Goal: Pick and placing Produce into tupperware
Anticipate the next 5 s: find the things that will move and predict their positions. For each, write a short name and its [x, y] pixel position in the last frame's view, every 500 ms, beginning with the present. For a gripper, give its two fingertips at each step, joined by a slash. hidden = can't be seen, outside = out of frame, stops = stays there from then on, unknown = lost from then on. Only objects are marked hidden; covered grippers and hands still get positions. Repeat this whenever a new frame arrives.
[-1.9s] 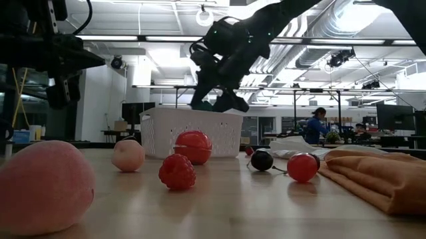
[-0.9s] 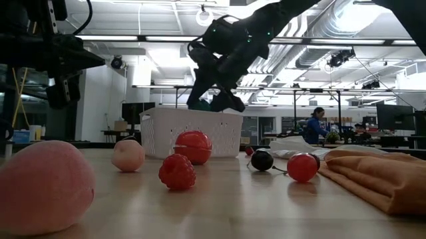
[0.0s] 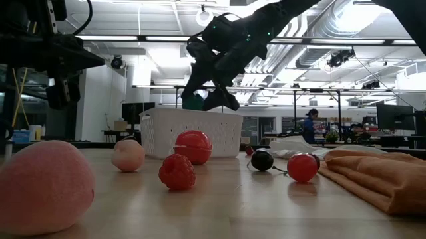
robot's left gripper: [102, 51]/[102, 51] [101, 51]/[101, 51] [101, 51]/[101, 51] [100, 50]/[100, 50] [100, 49]/[100, 49] [97, 46]/[97, 46] [101, 51]/[101, 51] [85, 12]/[85, 12] [89, 34]/[89, 34] [109, 54]/[109, 54] [113, 79]/[113, 79]
robot's right gripper: [183, 98]/[194, 112] [182, 97]/[195, 113] [179, 91]/[192, 108] [192, 93]/[199, 102] [207, 72]/[211, 80] [227, 62]/[230, 70] [226, 67]/[232, 72] [237, 75]/[242, 78] [252, 84]/[256, 85] [257, 83]/[259, 84] [262, 80]/[264, 81]

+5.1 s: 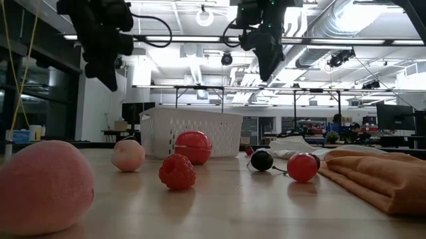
robot's left gripper: [114, 82]/[114, 80] [123, 84]/[119, 79] [121, 106]/[117, 103] [125, 113]/[122, 110] [119, 124]/[118, 121] [119, 131]/[119, 129] [126, 129]/[126, 127] [129, 128]/[128, 126] [127, 134]/[126, 131] [122, 137]/[121, 135] [121, 140]/[120, 138]

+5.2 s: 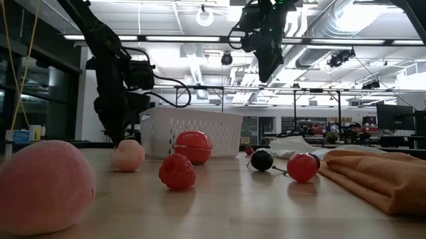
small pale pink produce: [122, 149] [122, 149] [122, 149] [122, 149] [119, 144] [117, 139] [113, 135] [121, 125] [133, 103] hidden hidden
robot's left gripper: [120, 143]/[119, 141] [123, 142]/[123, 140] [123, 142]/[122, 140] [122, 142]/[122, 141] [120, 140]/[120, 139] [123, 131]/[123, 129] [113, 129]/[112, 127] [126, 117]/[126, 115] [135, 95]/[135, 91] [160, 78]/[159, 72] [181, 77]/[180, 72]

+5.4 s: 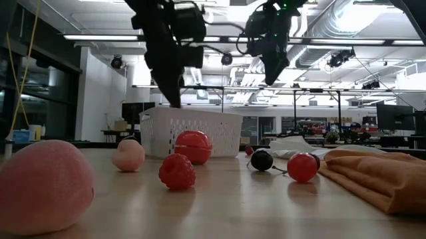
robot's left gripper: [179, 103]/[178, 100] [178, 112]/[177, 110] [175, 112]/[174, 110] [163, 95]/[162, 94] [152, 63]/[152, 62] [122, 49]/[122, 49] [96, 6]/[96, 6] outside outside stops
robot's right gripper: [267, 84]/[270, 86] [274, 86]/[276, 87] [275, 85]/[276, 86] [277, 82]/[279, 84] [273, 54]/[274, 58] [269, 39]/[270, 43] [265, 15]/[267, 22] [268, 9]/[273, 17] [274, 24]/[283, 32] [285, 42]/[297, 47] [265, 74]/[277, 78]

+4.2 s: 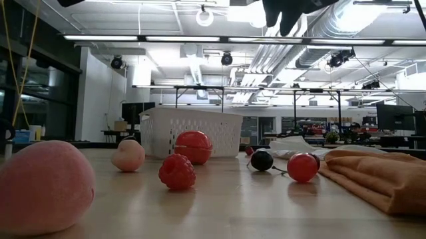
black cherry with stem: [262, 161] [262, 161] [262, 161] [262, 161] [262, 161] [262, 161] [262, 161] [262, 161] [256, 161] [252, 161] [256, 161]
robot's right gripper: [275, 28]/[286, 35] [274, 56]/[286, 62] [261, 78]/[272, 81] [277, 62]/[287, 66] [283, 82]/[294, 86] [273, 93]/[286, 98] [259, 122]/[273, 127] [261, 138]/[276, 142] [254, 150]/[268, 154] [236, 145]/[263, 154] [244, 148]/[272, 155]

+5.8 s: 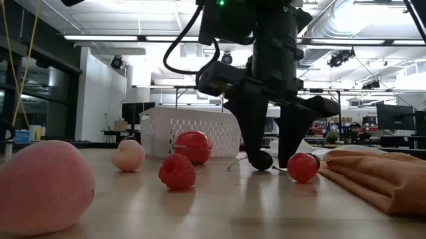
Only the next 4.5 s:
black cherry with stem: [262, 161] [262, 161] [261, 160] [261, 160] [261, 160] [262, 154] [254, 112] [233, 82] [207, 75] [208, 82]
robot's right gripper: [256, 164]/[284, 168] [248, 162]/[272, 166] [247, 161]/[271, 166] [250, 162]/[273, 166] [252, 162]/[271, 166] [254, 162]/[269, 165] [246, 112]/[261, 119] [212, 58]/[223, 70] [195, 67]/[203, 77] [202, 79]/[208, 87]

